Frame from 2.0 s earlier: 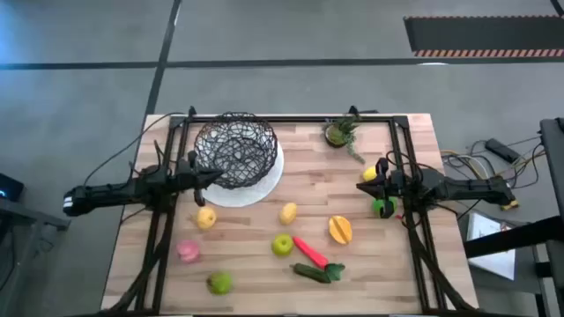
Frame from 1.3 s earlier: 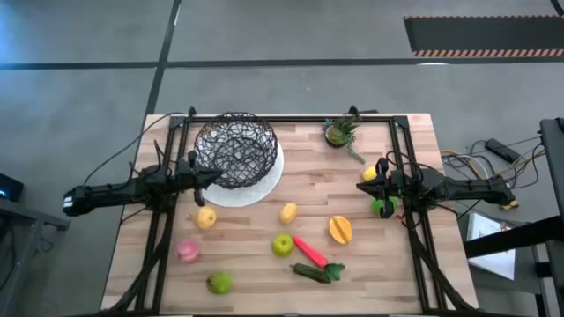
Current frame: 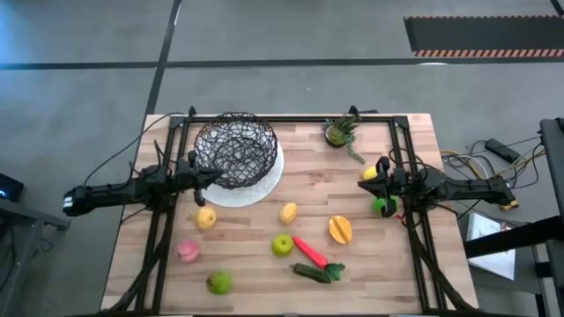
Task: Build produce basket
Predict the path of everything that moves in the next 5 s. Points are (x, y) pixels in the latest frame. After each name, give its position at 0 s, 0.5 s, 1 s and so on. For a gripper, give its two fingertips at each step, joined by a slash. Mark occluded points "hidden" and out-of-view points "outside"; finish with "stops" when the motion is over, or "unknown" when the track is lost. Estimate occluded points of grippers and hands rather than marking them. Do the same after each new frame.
yellow lemon: (371, 173) (371, 173) hidden (371, 173) hidden hidden hidden hidden hidden (249, 150) (244, 150)
robot's right gripper: (355, 187)/(355, 187) (354, 175)/(354, 175) (351, 171)/(353, 169) (366, 173)/(371, 161) (372, 180)/(369, 167) (372, 178)/(370, 170) (335, 180)/(335, 172) (267, 151)/(267, 142) (250, 148)/(251, 140) (253, 152)/(254, 143) (250, 151)/(251, 139)

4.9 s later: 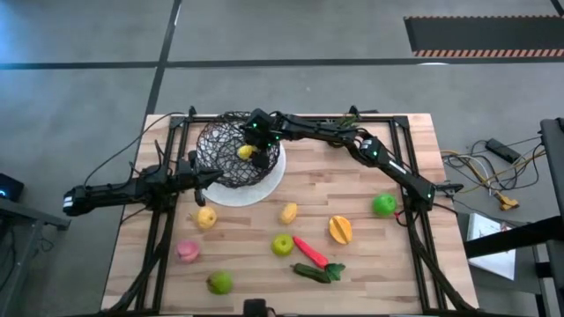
yellow lemon: (246, 151) (237, 144) stops
orange starfruit: (340, 230) (340, 230) (340, 230) (340, 230) (340, 230) (339, 232) (331, 225) (300, 201) (265, 160) (246, 143) (249, 148)
robot's right gripper: (251, 153)/(252, 141) (246, 139)/(247, 126) (281, 178)/(280, 165) (334, 215)/(341, 206) (335, 231)/(347, 222) (333, 239)/(342, 229) (334, 228)/(335, 227) (317, 210)/(317, 209) (259, 151)/(259, 150) (250, 143)/(250, 142) (250, 144)/(252, 140)

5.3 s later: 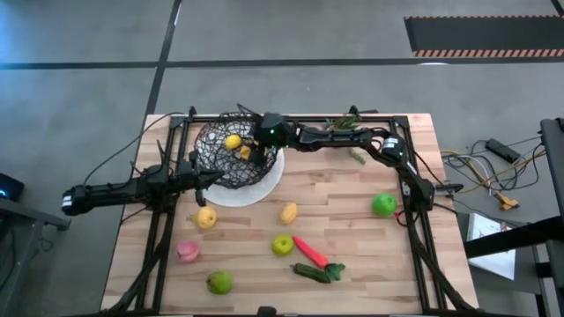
robot's left gripper: (225, 174)/(225, 174) (225, 174)/(225, 174) (225, 174)/(225, 174) (221, 166)/(221, 166) (229, 177)/(229, 177) (229, 205)/(229, 205) (193, 237)/(195, 242) (178, 244)/(186, 261) (182, 240)/(188, 258) (186, 236)/(192, 253) (187, 240)/(191, 253)
robot's right gripper: (245, 139)/(248, 131) (274, 161)/(275, 154) (296, 214)/(295, 208) (303, 239)/(303, 234) (295, 243)/(295, 239) (298, 249)/(298, 245) (298, 249)/(298, 245) (298, 249)/(298, 245) (299, 249)/(299, 245) (300, 250)/(299, 247) (301, 254)/(301, 250)

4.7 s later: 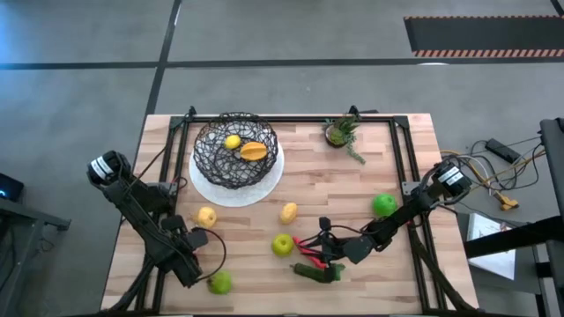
pink peach: hidden (195, 247) (217, 219) (227, 177) (229, 150) (225, 152) stops
robot's left gripper: (187, 239)/(192, 253) (187, 241)/(191, 254) (204, 217)/(208, 232) (227, 151)/(231, 164) (217, 151)/(223, 162) (219, 145)/(225, 157) (221, 140)/(231, 153) (239, 182)/(248, 199) (252, 215)/(258, 235) (264, 222)/(268, 242) (300, 233)/(298, 254)
robot's right gripper: (300, 253)/(300, 249) (301, 254)/(301, 250) (301, 253)/(301, 250) (301, 254)/(301, 251) (303, 258)/(302, 254) (303, 258)/(302, 254) (303, 258)/(303, 255) (305, 257)/(305, 254) (329, 262)/(330, 252) (329, 270)/(330, 260) (329, 256)/(329, 256)

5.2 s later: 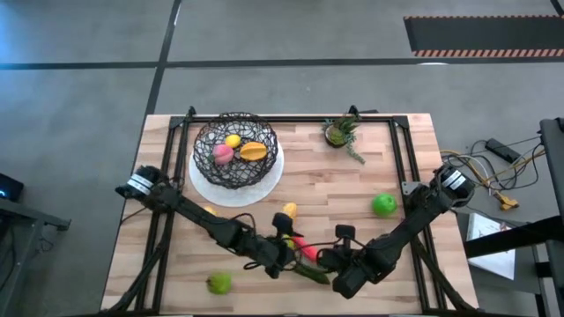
red carrot with green leaves: (311, 254) (313, 252) (319, 247) (291, 201) (254, 150) (243, 129) (248, 132) (248, 137) stops
yellow-green apple: (283, 245) hidden (270, 236) stops
robot's left gripper: (303, 236)/(299, 255) (313, 237)/(305, 254) (310, 241)/(307, 248) (300, 205)/(301, 209) (240, 139)/(243, 140) (243, 133)/(247, 135) (245, 135)/(252, 137) (243, 126)/(254, 132) (258, 174)/(263, 189) (269, 233)/(270, 250) (273, 226)/(276, 248)
robot's right gripper: (329, 256)/(329, 256) (339, 269)/(339, 269) (342, 273)/(342, 273) (340, 271)/(340, 271) (337, 269)/(337, 269) (336, 268)/(336, 268) (336, 269)/(336, 269) (336, 269)/(336, 269) (331, 267)/(331, 267) stops

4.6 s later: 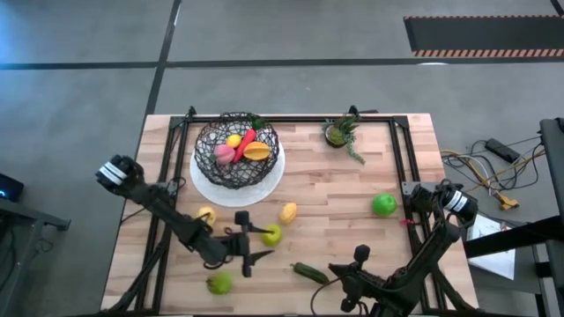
yellow-green apple: (271, 235) (271, 234) (271, 233) (271, 229) (262, 206) (241, 163) (245, 162) stops
robot's left gripper: (273, 234)/(274, 250) (273, 224)/(276, 248) (273, 220)/(280, 242) (275, 224)/(279, 239) (259, 192)/(266, 208) (237, 153)/(247, 163) (243, 154)/(254, 164) (241, 147)/(254, 158) (244, 154)/(254, 173) (236, 220)/(239, 243) (191, 257)/(199, 279)

